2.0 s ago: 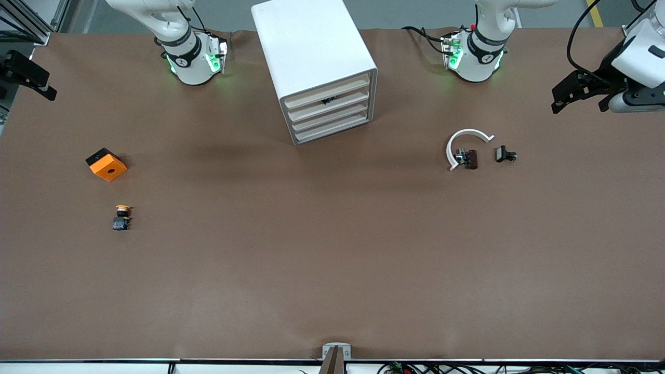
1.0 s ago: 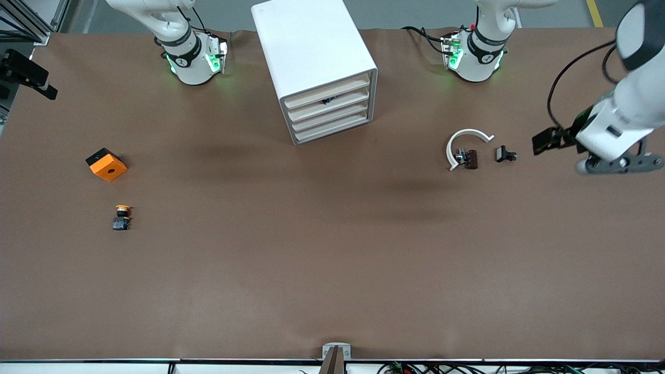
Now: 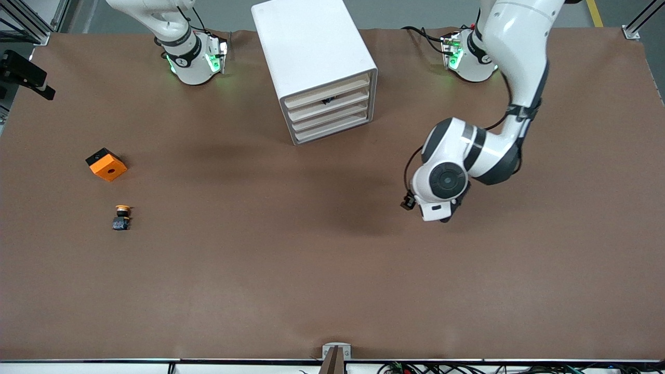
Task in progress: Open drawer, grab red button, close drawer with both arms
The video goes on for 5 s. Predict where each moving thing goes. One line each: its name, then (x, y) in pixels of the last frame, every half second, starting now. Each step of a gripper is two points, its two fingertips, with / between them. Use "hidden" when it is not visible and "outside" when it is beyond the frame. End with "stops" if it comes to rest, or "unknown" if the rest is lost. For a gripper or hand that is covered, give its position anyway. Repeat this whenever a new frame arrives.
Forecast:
white drawer: (327, 100) (327, 100) (327, 100) (327, 100) (327, 100) (327, 100) (328, 101) (330, 108) (335, 121) stops
robot's left gripper: (408, 197)/(423, 173) (373, 182)/(370, 155) (351, 153)/(344, 128) (341, 133)/(337, 109) (334, 121)/(332, 105) (330, 114)/(329, 102) (327, 107)/(327, 104) (334, 121)/(333, 118) (341, 144)/(341, 141) (349, 161)/(347, 145) (375, 195)/(371, 168)
robot's right gripper: (7, 95)/(52, 96) (4, 94)/(51, 96) (4, 94)/(51, 96) (5, 94)/(51, 95) (4, 93)/(50, 95) (4, 93)/(50, 95) (3, 93)/(49, 95) (3, 93)/(49, 95) outside/(45, 95) (19, 114)/(62, 116) (48, 141)/(87, 143)

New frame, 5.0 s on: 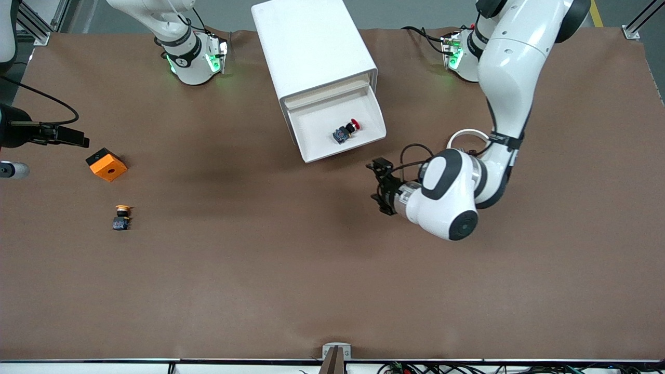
red button with black base: (346, 131) (346, 131) (346, 131) (346, 131) (346, 131) (346, 131) (346, 131) (346, 131) (346, 131) (338, 131) (325, 132)
robot's left gripper: (371, 193)/(367, 165) (401, 210)/(406, 179) (439, 222)/(457, 194) (442, 207)/(470, 189) (439, 189)/(470, 180) (427, 181)/(457, 175) (402, 175)/(431, 169) (390, 172)/(418, 163) (379, 165)/(405, 155) (374, 165)/(399, 153) (369, 164)/(394, 151)
robot's right gripper: (48, 140)/(87, 142) (69, 139)/(106, 146) (174, 120)/(207, 136) (262, 109)/(290, 129) (314, 113)/(337, 133) (327, 121)/(347, 141) (328, 125)/(348, 145) (330, 126)/(349, 146) (334, 134)/(344, 143) (337, 135)/(345, 143) (329, 140)/(340, 147)

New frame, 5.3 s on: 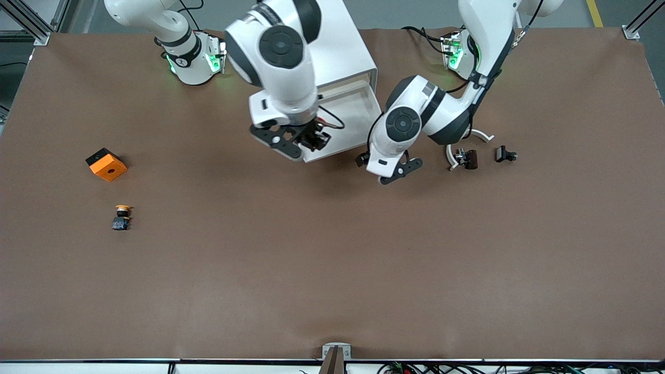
white drawer: (336, 125) (333, 116) (329, 105) stops
red button with black base: (316, 132) (246, 146) (177, 174) (146, 200) (153, 215) (149, 220) (152, 219) (158, 217) stops
robot's left gripper: (364, 161)/(389, 148) (344, 146)/(369, 135) (326, 124)/(350, 114) (321, 120)/(345, 108) (324, 143)/(348, 128) (375, 184)/(400, 167) (450, 194)/(483, 180) (513, 173)/(553, 165) (551, 144)/(594, 138) (554, 119)/(598, 113) (551, 114)/(596, 112)
robot's right gripper: (301, 140)/(314, 147) (228, 162)/(243, 166) (162, 192)/(177, 194) (133, 215)/(147, 216) (146, 232)/(159, 233) (137, 233)/(149, 234) (144, 232)/(156, 233) (149, 228)/(161, 229) (151, 227)/(163, 228) stops

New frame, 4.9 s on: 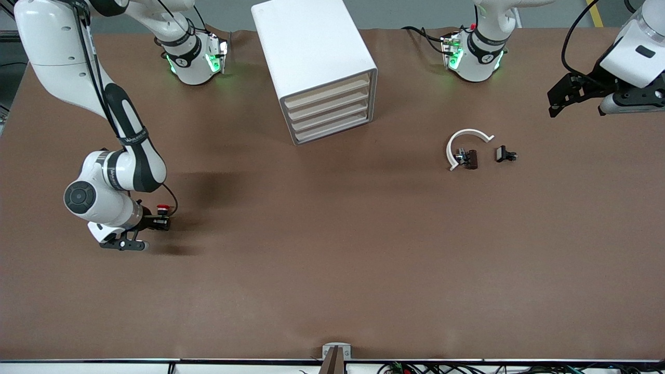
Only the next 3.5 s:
robot's right gripper: (153, 227)/(165, 227) (138, 228)/(166, 229) (92, 206)/(127, 207) (58, 184)/(97, 187) (40, 174)/(82, 177) (28, 147)/(72, 150) (27, 125)/(71, 127) (25, 119)/(70, 121)

